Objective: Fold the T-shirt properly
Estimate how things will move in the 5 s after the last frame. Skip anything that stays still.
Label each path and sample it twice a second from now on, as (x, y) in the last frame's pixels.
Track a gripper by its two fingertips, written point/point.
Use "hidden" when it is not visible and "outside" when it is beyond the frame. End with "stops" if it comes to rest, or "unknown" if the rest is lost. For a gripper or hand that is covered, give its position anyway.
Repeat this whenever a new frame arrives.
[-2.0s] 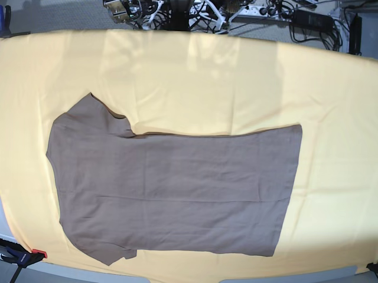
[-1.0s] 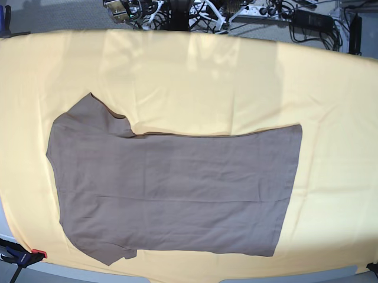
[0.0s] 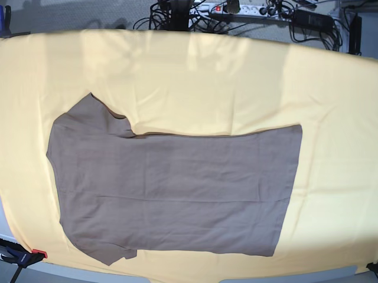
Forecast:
grey-brown T-shirt: (168, 186) (168, 186) (168, 186) (168, 186) (168, 186) (168, 186) (167, 187) (166, 188) (164, 188) (164, 173) (166, 141)
robot's left gripper: outside outside (281, 14)/(281, 14) (293, 55)/(293, 55) (304, 103)/(304, 103) (301, 132)/(294, 113) (289, 153)/(286, 135) (281, 152)/(281, 150) (283, 168)/(282, 166) (289, 135)/(289, 133) (295, 89)/(295, 87)
robot's right gripper: outside outside outside (82, 37)/(81, 37) (99, 86)/(98, 87) (101, 100)/(95, 107) (100, 90)/(89, 101) (98, 97)/(86, 112) (73, 109)/(72, 110) (67, 90)/(66, 91) (71, 49)/(70, 50)

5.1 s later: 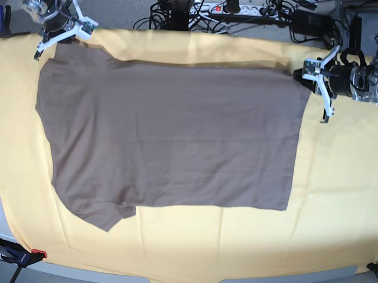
grey-brown T-shirt: (166, 134) (166, 133) (165, 131) (167, 140) (168, 143) stops
robot's left gripper: (295, 81)/(295, 79) (295, 65)/(295, 64) (284, 112)/(284, 110) (281, 139)/(281, 137) (287, 148)/(286, 147) (300, 163)/(294, 146) (293, 124)/(292, 105) (291, 124)/(290, 106) (291, 112)/(291, 102) (287, 118)/(287, 97) (290, 112)/(290, 110)
robot's right gripper: (71, 39)/(70, 41) (68, 23)/(67, 25) (73, 89)/(72, 90) (71, 119)/(70, 120) (69, 127)/(68, 128) (82, 121)/(66, 139) (74, 73)/(64, 90) (63, 79)/(54, 92) (58, 87)/(57, 89) stops

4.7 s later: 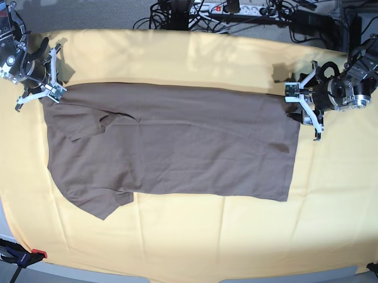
grey-brown T-shirt: (168, 143) (167, 143) (168, 132) (168, 120) (168, 108) (168, 97) (168, 97) (168, 96) (168, 96) (169, 97) (170, 99)
robot's left gripper: (288, 119)/(288, 101) (292, 116)/(292, 115) (300, 108)/(300, 107) (304, 88)/(304, 87) (303, 63)/(303, 62) (302, 57)/(303, 56) (311, 74)/(314, 59) (323, 171)/(315, 158) (313, 155)/(306, 152) (283, 149)/(277, 147) (286, 162)/(286, 162)
robot's right gripper: (58, 87)/(56, 89) (57, 89)/(56, 91) (51, 81)/(50, 83) (53, 59)/(52, 61) (47, 51)/(46, 54) (49, 35)/(48, 37) (54, 34)/(46, 55) (29, 95)/(15, 114) (24, 96)/(9, 113) (25, 99)/(10, 115) (41, 122)/(23, 134)

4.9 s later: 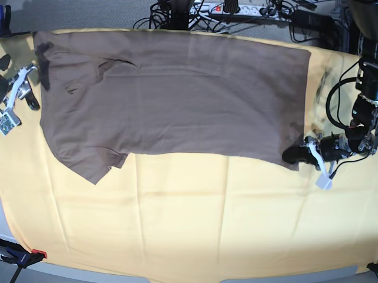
grey-brown T-shirt: (170, 98) (171, 99) (172, 100) (172, 102) (171, 133) (170, 138) (169, 131) (169, 122) (168, 114) stops
robot's left gripper: (286, 160)/(285, 160) (286, 160)/(285, 160) (286, 161)/(285, 160) (286, 163)/(285, 163) (286, 201)/(286, 200) (279, 199)/(279, 199) (281, 189)/(281, 189) (273, 164)/(273, 163) (287, 151)/(286, 150) (289, 146)/(282, 138) (290, 139)/(282, 129)
robot's right gripper: (40, 108)/(23, 122) (38, 157)/(24, 157) (65, 162)/(55, 159) (69, 161)/(68, 161) (59, 190)/(58, 190) (62, 189)/(61, 188) (62, 165)/(61, 165) (56, 159)/(55, 159) (57, 147)/(56, 148) (63, 150)/(50, 154) (87, 162)/(73, 167)

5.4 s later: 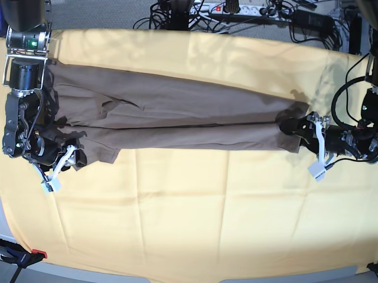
robot's left gripper: (290, 139)/(282, 129) (290, 139)/(282, 129) (290, 139)/(282, 129) (289, 140)/(281, 130) (289, 140)/(281, 130) (299, 156)/(291, 147) (330, 187)/(321, 181) (355, 175)/(346, 171) (343, 134)/(331, 132) (317, 131)/(305, 130) (289, 129)/(280, 127)
robot's right gripper: (91, 162)/(77, 166) (81, 164)/(66, 166) (97, 160)/(84, 164) (93, 164)/(92, 165) (101, 135)/(100, 136) (89, 104)/(88, 106) (82, 95)/(71, 108) (81, 128)/(80, 129) (86, 116)/(85, 117) stops

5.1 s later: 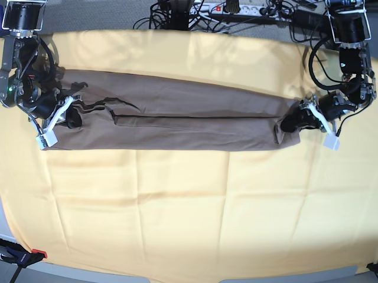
grey-brown T-shirt: (166, 115) (165, 116) (158, 116) (144, 115) (137, 115) (135, 113) (135, 112) stops
robot's left gripper: (286, 128)/(282, 127) (283, 139)/(282, 139) (265, 138)/(265, 137) (218, 139)/(218, 139) (189, 136)/(188, 136) (189, 137)/(184, 133) (219, 144)/(219, 144) (282, 149)/(282, 149) (304, 149)/(304, 149) (304, 149)/(304, 149) (308, 150)/(308, 150)
robot's right gripper: (88, 118)/(87, 118) (88, 117)/(88, 118) (88, 117)/(88, 118) (88, 117)/(88, 118) (88, 117)/(88, 118) (90, 116)/(86, 118) (77, 154)/(63, 160) (38, 118)/(25, 115) (52, 107)/(43, 103) (80, 104)/(74, 103) (43, 122)/(42, 122)

